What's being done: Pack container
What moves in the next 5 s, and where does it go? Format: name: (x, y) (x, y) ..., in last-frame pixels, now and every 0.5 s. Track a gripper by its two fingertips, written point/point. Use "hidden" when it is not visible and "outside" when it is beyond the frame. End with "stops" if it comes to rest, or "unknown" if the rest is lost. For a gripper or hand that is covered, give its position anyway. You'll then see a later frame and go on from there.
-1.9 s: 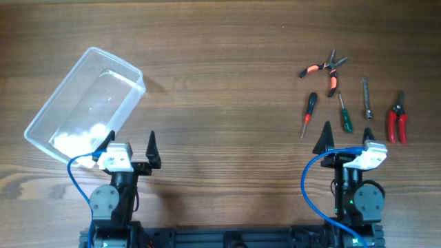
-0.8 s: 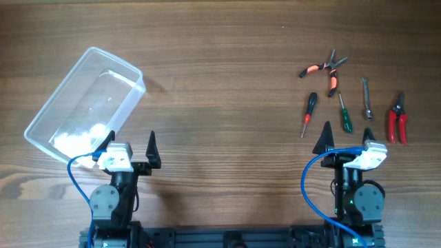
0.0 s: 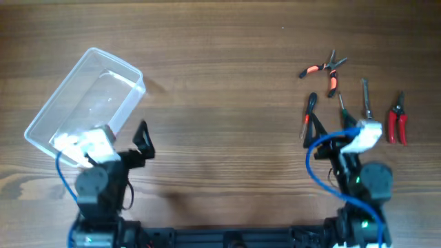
clear plastic container: (85, 107) (85, 107) (88, 105) (90, 103) (91, 94) (120, 83) (172, 90) (202, 93) stops
left gripper: (105, 125)/(143, 120) (68, 101)/(91, 116) (65, 111)/(80, 126) (62, 122)/(69, 135) (63, 121)/(66, 135) (83, 103)/(86, 116) (128, 89)/(130, 105) (155, 81)/(155, 100) (163, 79)/(163, 101) (84, 52)/(101, 81) (83, 52)/(100, 81)
right gripper: (311, 114)/(345, 110) (303, 111)/(305, 83) (303, 111)/(305, 84) (303, 112)/(305, 84) (304, 113)/(306, 85) (309, 112)/(311, 84) (314, 111)/(318, 82) (318, 112)/(322, 82) (318, 114)/(322, 83) (301, 105)/(308, 78) (295, 106)/(310, 94)

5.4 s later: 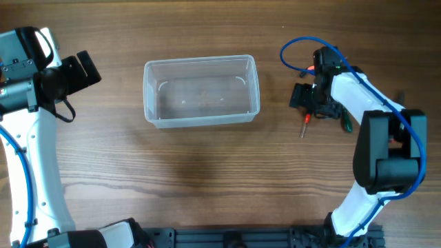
clear plastic container: (202, 92) (202, 92) (202, 92) (202, 92) (202, 92) (202, 92) (202, 92) (202, 92) (205, 92) (213, 92) (227, 90)
black and red screwdriver: (309, 114) (308, 114) (307, 114) (264, 78) (223, 81) (217, 101) (218, 110) (219, 114) (221, 114) (229, 114) (241, 114)
right gripper: (291, 106)/(311, 107) (297, 107)/(312, 108) (303, 107)/(313, 109) (260, 78)/(267, 74) (219, 85)/(223, 77) (212, 104)/(214, 96) (220, 104)/(217, 92) (229, 99)/(221, 81) (236, 94)/(232, 73) (245, 92)/(241, 70) (257, 89)/(255, 67)

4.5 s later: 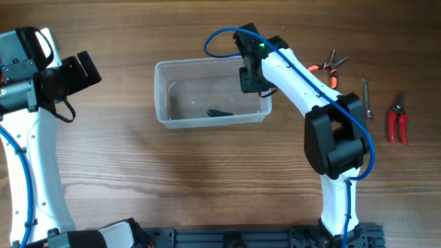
clear plastic container: (213, 92) (227, 90) stops
black and red screwdriver: (229, 114) (241, 114) (241, 114) (241, 114) (241, 114) (241, 114) (241, 114) (241, 114) (241, 114) (241, 114) (243, 119)
orange and black pliers: (327, 72) (327, 72) hidden hidden (327, 72) (327, 72) (326, 73) (331, 26) (277, 55) (232, 80) (231, 93)
right gripper: (245, 92)/(241, 70) (257, 89)/(255, 67) (251, 65)/(248, 39) (300, 68)/(302, 44) (328, 73)/(332, 51) (326, 80)/(328, 61) (327, 78)/(329, 65) (336, 38)/(338, 24) (287, 59)/(289, 48) (247, 79)/(248, 70) (241, 92)/(242, 83)

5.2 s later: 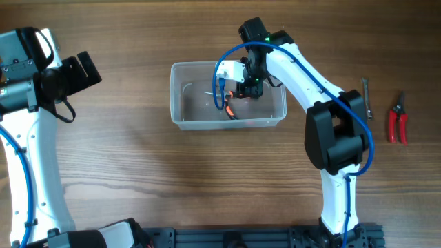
green screwdriver: hidden (345, 114) (345, 114) (345, 114) (345, 114) (345, 114) (340, 116) (338, 116) (270, 74) (229, 84) (212, 104)
left gripper: (83, 52)/(99, 80) (83, 52)/(99, 80) (83, 52)/(99, 81) (84, 53)/(100, 82) (85, 54)/(101, 83) (86, 55)/(102, 84) (87, 55)/(103, 84) (87, 56)/(103, 85) (90, 61)/(105, 90) stops
right gripper: (239, 97)/(240, 89) (288, 57)/(280, 26) (307, 86)/(300, 58) (326, 115)/(319, 90) (333, 134)/(326, 112) (331, 132)/(325, 112) (339, 123)/(343, 117) (336, 120)/(341, 115) (270, 85)/(273, 78) (236, 92)/(238, 84) (217, 108)/(219, 101)

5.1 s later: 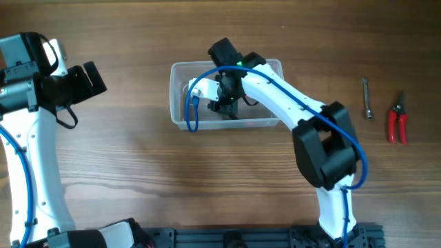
silver wrench: (367, 99) (367, 99) (367, 99) (367, 99) (367, 99) (368, 101) (288, 101) (208, 102) (204, 96) stops
right gripper: (214, 112)/(216, 104) (230, 89)/(221, 75) (347, 87)/(350, 63) (351, 105)/(356, 83) (365, 101)/(366, 86) (365, 100)/(370, 96) (286, 103)/(289, 97) (208, 107)/(209, 99) (247, 85)/(246, 68) (343, 56)/(343, 25) (383, 102)/(392, 76)

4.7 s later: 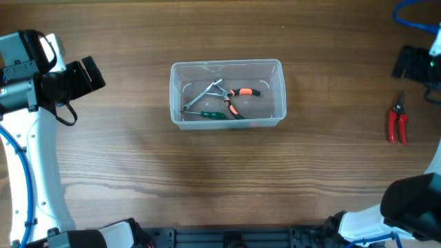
red-handled snips: (398, 118) (398, 118) (394, 118) (389, 115) (379, 108) (267, 70) (226, 95) (228, 101) (232, 101) stops
left gripper: (88, 56)/(103, 85) (87, 56)/(103, 84) (87, 56)/(103, 84) (87, 56)/(103, 84) (87, 56)/(103, 84) (89, 57)/(104, 86) (89, 58)/(104, 86) (109, 45)/(120, 75) (127, 34)/(133, 66) (84, 81)/(121, 78) (95, 124)/(134, 121)
right gripper: (394, 76)/(404, 47) (376, 118)/(383, 95) (377, 120)/(385, 102) (379, 120)/(389, 110) (371, 114)/(382, 110) (280, 90)/(286, 79) (239, 108)/(242, 96) (288, 69)/(287, 49) (340, 34)/(337, 6) (343, 74)/(380, 74) (328, 120)/(366, 123)

